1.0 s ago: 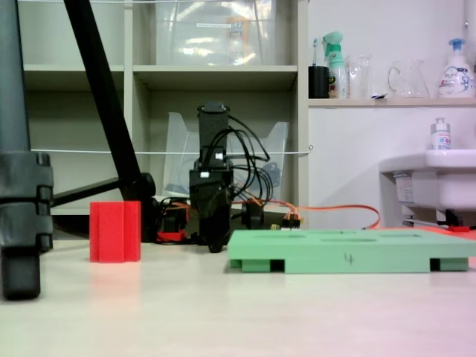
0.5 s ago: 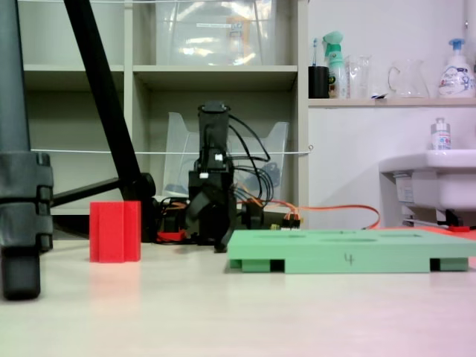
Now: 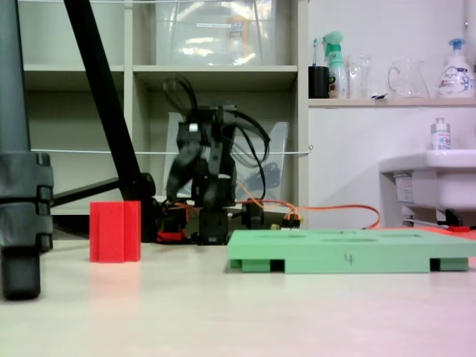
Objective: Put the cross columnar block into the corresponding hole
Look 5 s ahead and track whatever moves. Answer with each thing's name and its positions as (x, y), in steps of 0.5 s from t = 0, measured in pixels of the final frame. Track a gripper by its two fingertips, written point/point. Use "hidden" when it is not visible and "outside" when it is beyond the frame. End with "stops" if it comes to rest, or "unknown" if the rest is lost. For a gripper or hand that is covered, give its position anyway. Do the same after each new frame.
red cross-shaped columnar block: (115, 231) (115, 231) (115, 231) (116, 231) (115, 231) (131, 222) (190, 177) (313, 189) (337, 201) (336, 203) (335, 205)
black robot gripper: (170, 193)/(209, 209) (141, 190)/(189, 208) (112, 187)/(168, 208) (89, 202)/(151, 221) (83, 209)/(146, 225) (106, 202)/(163, 213) (167, 158)/(223, 165) (286, 174)/(340, 175) (309, 187)/(363, 186) (309, 190)/(363, 189) (308, 192)/(362, 192)

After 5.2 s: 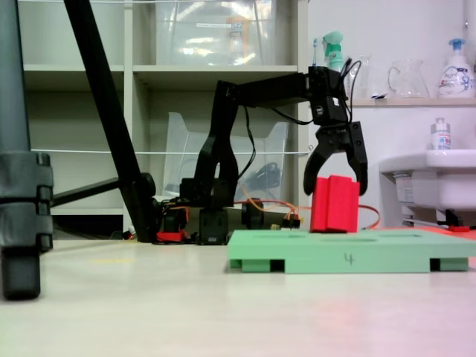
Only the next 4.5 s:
red cross-shaped columnar block: (335, 206) (335, 210) (335, 209) (335, 209) (331, 221) (330, 228) stops
black robot gripper: (308, 193)/(362, 193) (309, 198)/(364, 199) (309, 197)/(364, 198) (309, 196)/(364, 197) (303, 194)/(359, 195) (300, 159)/(360, 160) (248, 191)/(274, 192) (215, 216)/(220, 218) (211, 229)/(215, 231) (207, 243)/(210, 245)

